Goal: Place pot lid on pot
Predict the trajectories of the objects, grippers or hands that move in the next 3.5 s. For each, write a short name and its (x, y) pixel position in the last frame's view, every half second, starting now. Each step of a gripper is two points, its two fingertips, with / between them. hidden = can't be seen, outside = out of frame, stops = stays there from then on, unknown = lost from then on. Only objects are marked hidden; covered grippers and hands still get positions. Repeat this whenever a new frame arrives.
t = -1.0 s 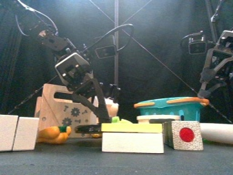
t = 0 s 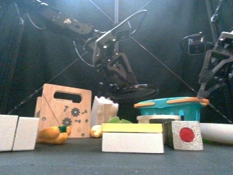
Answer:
black pot lid: (134, 92) (148, 102) (156, 109) (158, 112) stops
robot's left gripper: (126, 82)/(129, 76) (139, 93)/(144, 89) (142, 98)/(148, 94) (144, 100)/(150, 96) (144, 100)/(150, 97) (144, 100)/(150, 97) (143, 100)/(151, 96) (146, 97)/(154, 93)
robot's right gripper: (201, 78)/(200, 93) (202, 77)/(201, 92) (216, 86)/(215, 100) stops

